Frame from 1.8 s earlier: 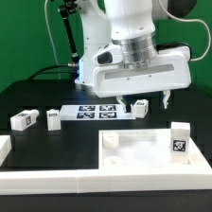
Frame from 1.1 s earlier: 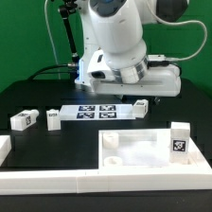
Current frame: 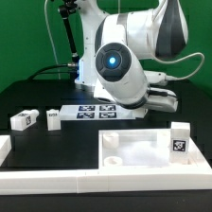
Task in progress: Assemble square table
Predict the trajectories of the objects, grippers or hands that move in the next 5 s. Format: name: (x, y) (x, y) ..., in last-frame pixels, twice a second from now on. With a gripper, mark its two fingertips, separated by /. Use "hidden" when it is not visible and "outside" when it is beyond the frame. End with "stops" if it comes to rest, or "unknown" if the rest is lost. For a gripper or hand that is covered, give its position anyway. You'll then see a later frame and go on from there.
white table leg: (140, 108) (140, 109) (139, 105) (135, 96) (128, 81) (128, 80) (125, 78) (112, 74) (124, 100) (110, 114) (110, 126)
gripper: (130, 106)/(153, 109) (133, 107)/(148, 109) (135, 107)/(145, 109) (128, 85)/(139, 85) (124, 80)/(135, 80) (120, 73)/(135, 72) (115, 77)/(130, 75) (103, 67)/(121, 67) (114, 92)/(132, 92) (100, 106)/(119, 107) (100, 118)/(117, 118)

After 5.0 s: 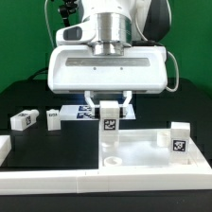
white table leg: (110, 126) (113, 133) (115, 140) (115, 143) (115, 143) (115, 143) (115, 143) (115, 143) (116, 141) (112, 143) (112, 142)
gripper: (100, 118)/(117, 118) (105, 127)/(122, 126) (105, 132)/(122, 131) (105, 136)/(123, 136) (96, 137)/(132, 137) (95, 137)/(133, 137) (87, 135)/(127, 134) (98, 138)/(138, 135) (107, 138)/(126, 138) (104, 138)/(120, 141) (102, 137)/(109, 141)

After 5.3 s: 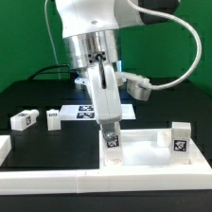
gripper: (108, 135)/(110, 140) (112, 132)/(130, 139) (104, 134)/(137, 138) (92, 138)/(130, 138) (103, 137)/(120, 138) (109, 136)/(121, 139) (121, 137)/(121, 142) (116, 133)/(130, 142) (110, 135)/(135, 141) (100, 137)/(137, 137) (107, 137)/(122, 139)

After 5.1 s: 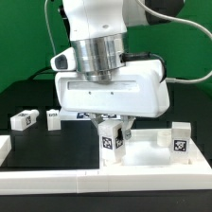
gripper: (107, 137)/(121, 139) (112, 138)/(115, 143) (110, 135)/(128, 143) (103, 137)/(135, 140) (98, 137)/(135, 136) (107, 136)/(122, 138) (113, 136)/(117, 143) (112, 135)/(123, 145) (103, 135)/(133, 141) (91, 140)/(130, 137) (103, 139)/(119, 139)

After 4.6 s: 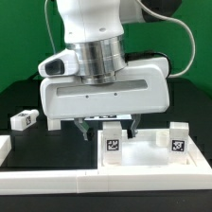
white table leg: (112, 144) (111, 144) (113, 145) (114, 145) (114, 145) (115, 145) (117, 145) (116, 145) stops
gripper: (91, 140)/(129, 138) (103, 138)/(118, 140) (109, 138)/(114, 144) (113, 137)/(114, 145) (104, 135)/(129, 144) (99, 139)/(139, 140) (108, 139)/(129, 140) (103, 138)/(117, 142) (103, 136)/(106, 143) (105, 136)/(107, 143) (99, 135)/(127, 144)

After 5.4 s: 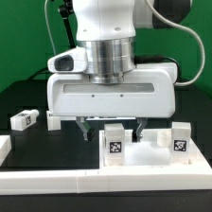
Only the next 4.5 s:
gripper: (95, 140)/(133, 141) (102, 141)/(122, 143) (103, 141)/(116, 144) (102, 140)/(105, 146) (106, 139)/(104, 146) (110, 138)/(103, 145) (114, 135)/(99, 150) (132, 114)/(120, 129) (133, 116)/(121, 131) (146, 111)/(145, 126)

